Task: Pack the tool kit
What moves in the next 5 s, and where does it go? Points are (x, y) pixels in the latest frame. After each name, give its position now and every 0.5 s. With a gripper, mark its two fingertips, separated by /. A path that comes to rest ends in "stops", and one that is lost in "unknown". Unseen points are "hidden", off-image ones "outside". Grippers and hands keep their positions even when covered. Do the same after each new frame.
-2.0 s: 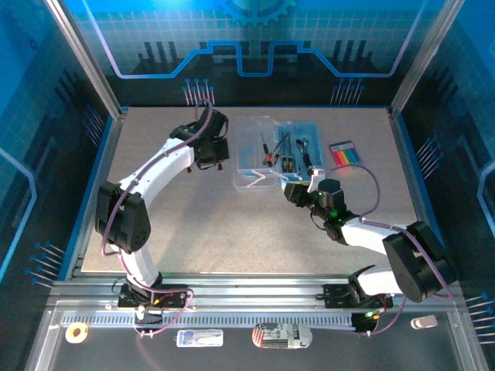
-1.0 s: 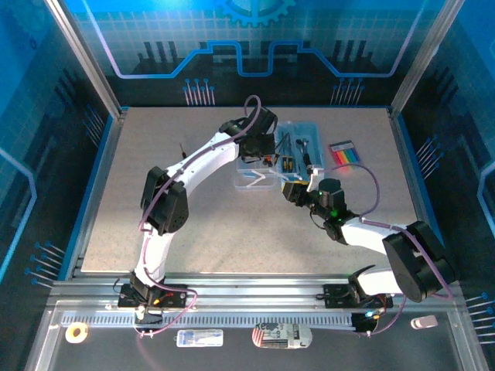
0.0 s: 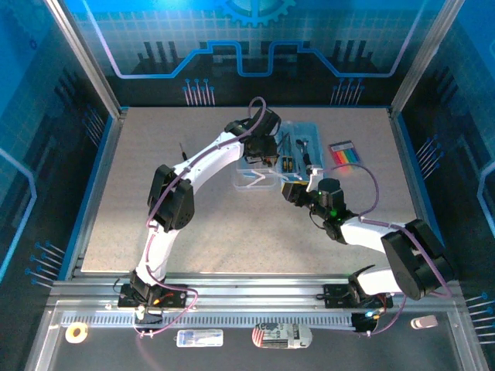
orange and black screwdriver: (186, 159) (186, 159) hidden hidden hidden (186, 159) (186, 159) (180, 160) (180, 162) (196, 157) (218, 154)
robot's left gripper: (261, 153)/(270, 152) (257, 153)/(266, 152) (256, 153)/(263, 153) (203, 147)/(222, 143) (169, 174)/(191, 165) (177, 160)/(190, 155) (175, 167)/(185, 162) (179, 168)/(189, 164) (181, 168)/(183, 167) (195, 166)/(197, 165) (239, 150)/(242, 149)
robot's right gripper: (284, 184)/(294, 183) (283, 184)/(292, 183) (282, 183)/(291, 183) (270, 188)/(279, 186) (259, 191)/(269, 186) (259, 192)/(269, 187) (259, 192)/(269, 187) (260, 191)/(270, 187) (260, 191)/(270, 187) (261, 189)/(271, 185) (281, 184)/(293, 183)

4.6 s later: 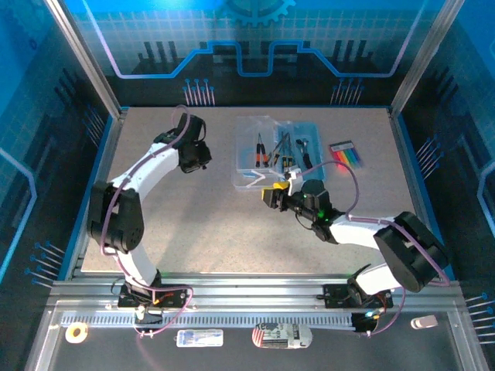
orange and black screwdriver: (258, 151) (258, 151) (258, 151) (258, 151) (258, 151) (258, 151) (258, 151) (258, 151) (253, 153) (242, 161) (235, 168)
orange and black screwdriver: (200, 155) (223, 154) (246, 153) (264, 151) (263, 151) (262, 151) (262, 151) (262, 151) (257, 153) (247, 161) (240, 169)
blue toolbox with clear lid: (278, 155) (278, 155) (278, 155) (278, 155) (278, 155) (278, 155) (278, 155) (278, 155) (272, 156) (258, 164) (245, 171)
robot's left gripper: (201, 161)/(203, 160) (249, 146)/(252, 145) (269, 151)/(272, 151) (268, 156)/(271, 156) (264, 156)/(270, 156) (249, 155)/(257, 155) (211, 182)/(223, 177) (227, 182)/(236, 178) (228, 180)/(229, 180) (209, 186)/(210, 186) (193, 187)/(195, 187)
robot's right gripper: (264, 189)/(274, 185) (284, 184)/(297, 183) (287, 182)/(299, 182) (287, 182)/(299, 182) (287, 182)/(300, 183) (290, 182)/(303, 182) (314, 165)/(326, 168) (316, 156)/(326, 160) (318, 165)/(328, 169) (309, 176)/(314, 179) (286, 193)/(288, 194)

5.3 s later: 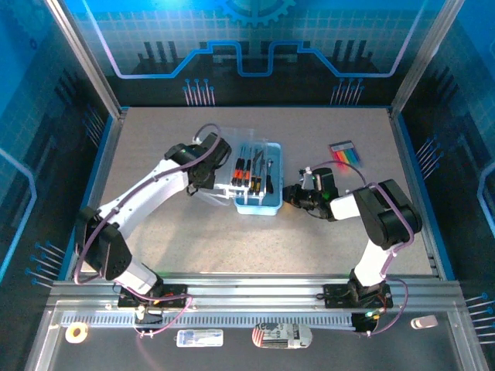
orange and black screwdriver: (238, 168) (250, 168) hidden hidden hidden hidden hidden (254, 170) stops
orange and black screwdriver: (242, 169) (254, 169) hidden hidden hidden hidden hidden (258, 171) stops
blue toolbox with clear lid: (241, 172) (246, 170) (254, 174) (254, 176) (253, 177) (253, 177) (252, 176) (250, 174) (248, 171) stops
robot's left gripper: (195, 178)/(196, 179) (217, 172)/(222, 174) (265, 184)/(270, 186) (239, 164)/(255, 167) (230, 153)/(258, 155) (231, 164)/(255, 166) (233, 169)/(253, 170) (230, 169)/(248, 169) (226, 167)/(244, 166) stops
robot's right gripper: (279, 194)/(281, 195) (278, 194)/(280, 195) (274, 195)/(276, 196) (277, 191)/(283, 193) (283, 189)/(291, 192) (284, 189)/(292, 192) (284, 188)/(292, 191) (283, 185)/(289, 188) (276, 185)/(282, 189) (275, 179)/(279, 185) (274, 175)/(276, 181)

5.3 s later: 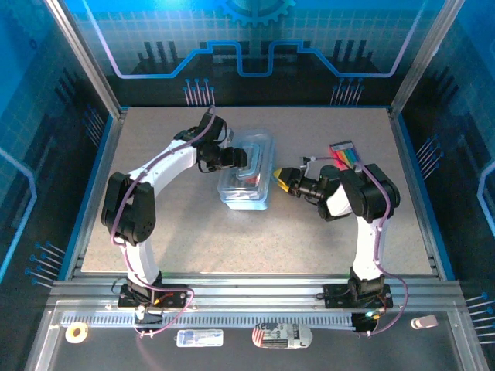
robot's right gripper: (274, 174)/(276, 179) (277, 171)/(279, 175) (277, 167)/(278, 171) (275, 166)/(277, 169) (273, 162)/(275, 167) (270, 163)/(273, 168) (269, 163)/(273, 168) (269, 165)/(273, 168) (270, 166)/(273, 169) (271, 168)/(275, 172) (271, 169)/(274, 173)

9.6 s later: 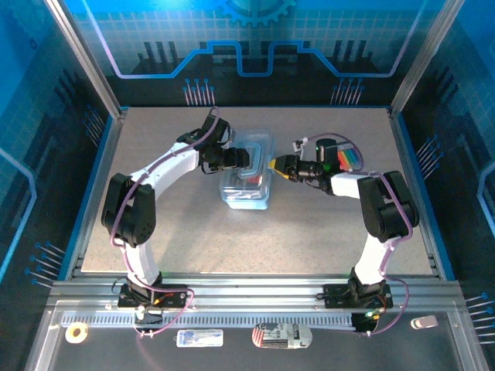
robot's right gripper: (270, 166)/(274, 170) (271, 167)/(276, 171) (272, 170)/(277, 173) (271, 170)/(275, 174) (271, 170)/(276, 174) (270, 170)/(275, 175) (271, 172)/(276, 178) (274, 174)/(279, 179) (278, 173)/(283, 177) (275, 168)/(281, 173) (275, 168)/(280, 172)

